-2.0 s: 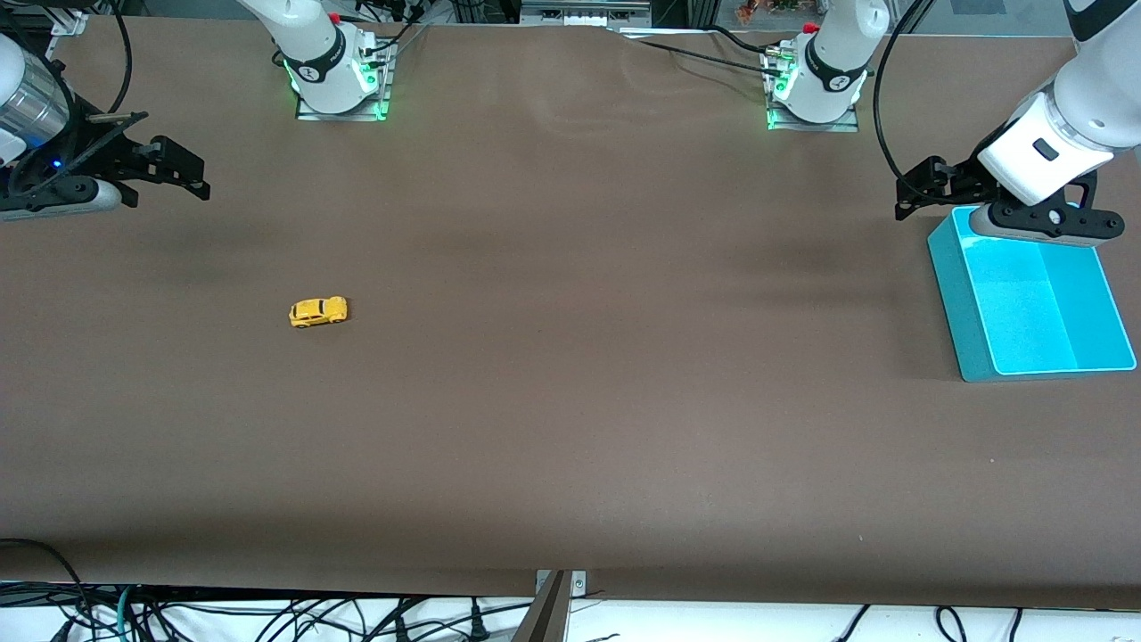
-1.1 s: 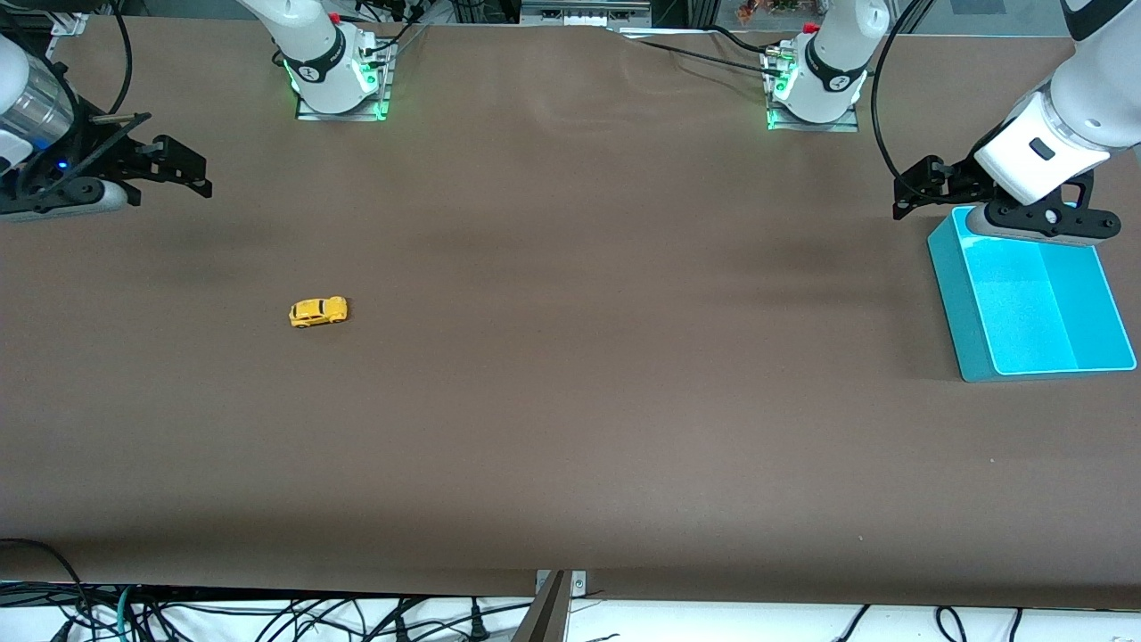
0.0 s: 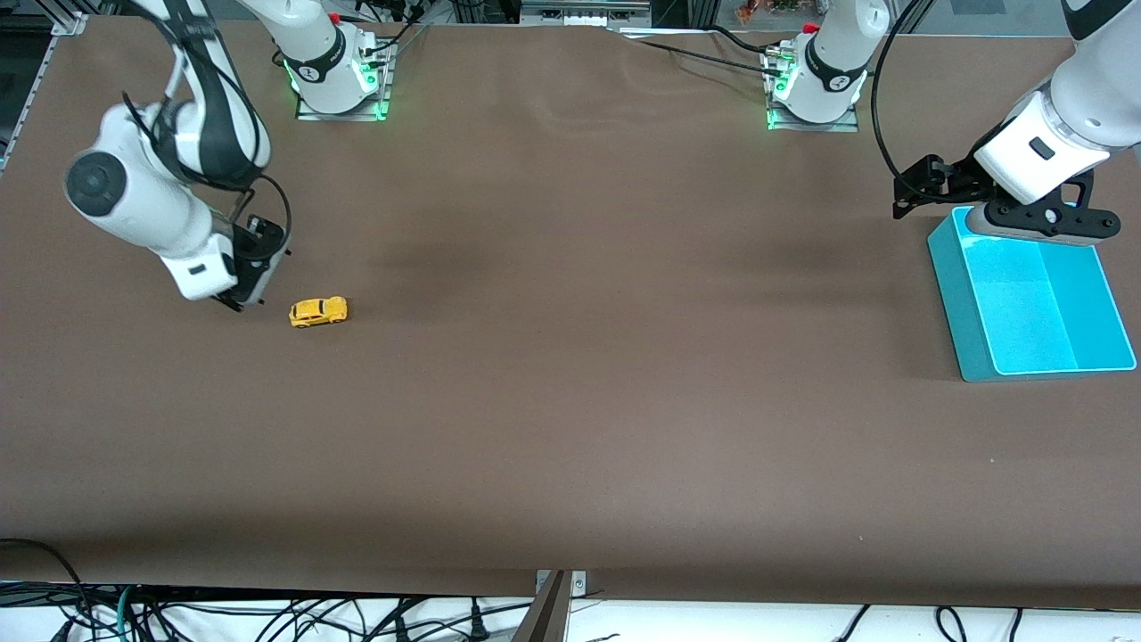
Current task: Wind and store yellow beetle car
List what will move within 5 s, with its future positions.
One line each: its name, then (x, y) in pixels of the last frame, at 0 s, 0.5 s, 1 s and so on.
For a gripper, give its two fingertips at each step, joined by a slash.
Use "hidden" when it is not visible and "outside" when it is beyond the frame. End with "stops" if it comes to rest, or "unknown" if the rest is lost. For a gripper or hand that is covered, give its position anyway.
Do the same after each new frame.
yellow beetle toy car: (319, 312) (319, 312) (319, 312) (320, 312) (335, 314) (351, 316) (338, 319) (295, 323) (312, 324) (328, 325) (538, 341)
robot's right gripper: (257, 296)/(281, 251) (296, 325)/(306, 281) (307, 322)/(314, 289) (311, 317)/(315, 293) (332, 319)/(334, 302) (354, 322)/(355, 304) (342, 323)/(343, 306) (266, 327)/(268, 310) (248, 326)/(251, 307) (269, 340)/(272, 297) (208, 349)/(229, 298)

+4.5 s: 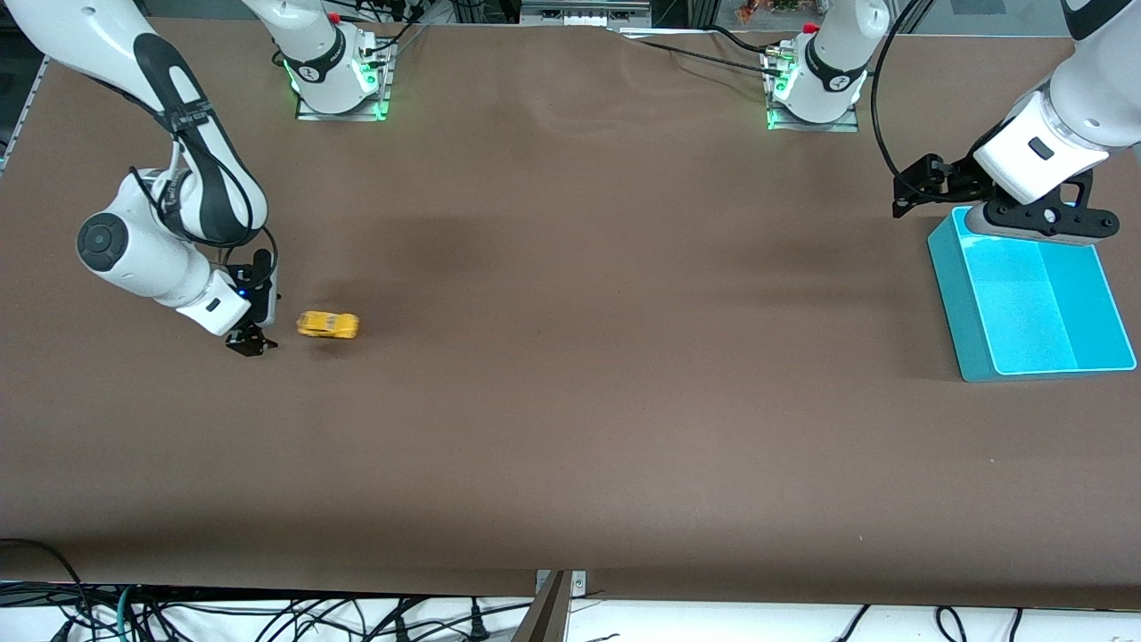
yellow beetle toy car: (328, 325) (539, 341) (750, 357) (899, 367) (934, 369) stops
robot's left gripper: (898, 210)/(965, 219) (898, 210)/(965, 219) (898, 210)/(965, 219) (898, 210)/(965, 219) (898, 211)/(965, 219) (899, 228)/(963, 239) (894, 291)/(942, 324) (904, 330)/(937, 378) (925, 343)/(934, 394) (941, 350)/(943, 397) (938, 346)/(941, 392)
robot's right gripper: (269, 340)/(272, 297) (208, 348)/(229, 297) (154, 280)/(208, 239) (162, 246)/(225, 232) (153, 238)/(217, 229) (146, 229)/(210, 220) (122, 208)/(189, 199) (83, 194)/(154, 187) stops

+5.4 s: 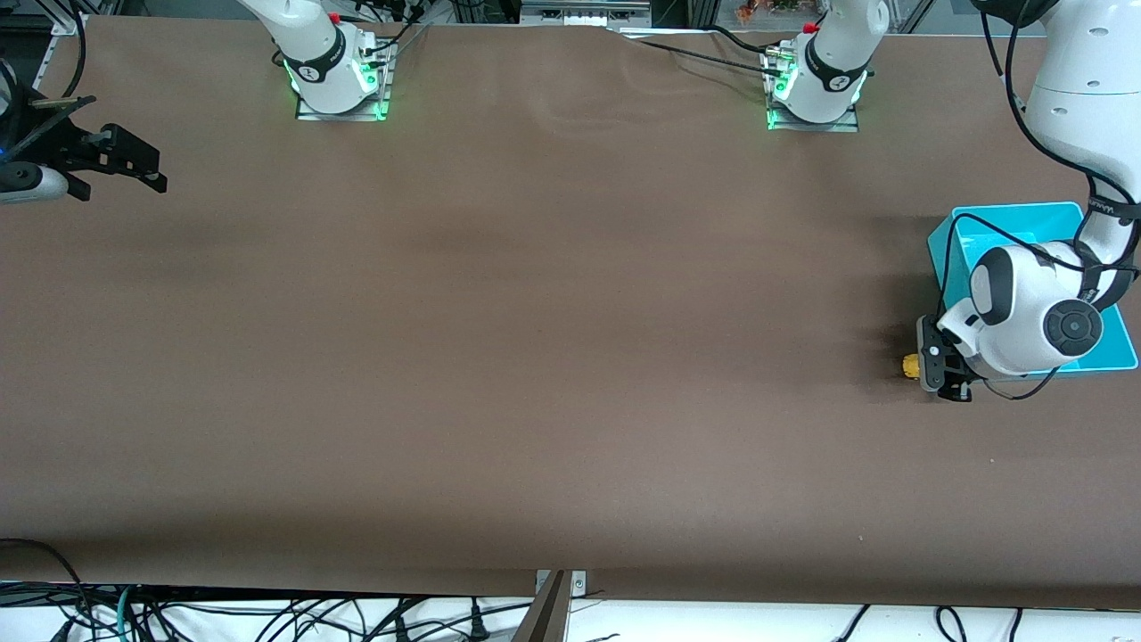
yellow beetle toy car: (934, 369) (933, 377) (970, 354) (1041, 313) (1030, 299) (1017, 299) stops
robot's left gripper: (929, 357)/(931, 384) (928, 368)/(929, 393) (968, 341)/(968, 369) (1049, 301)/(1050, 328) (1025, 288)/(1023, 312) (1017, 281)/(1016, 317) (1045, 286)/(1046, 337) (1035, 276)/(1046, 335) (975, 278)/(1008, 335) (942, 250)/(1002, 289) (932, 242)/(1001, 250)

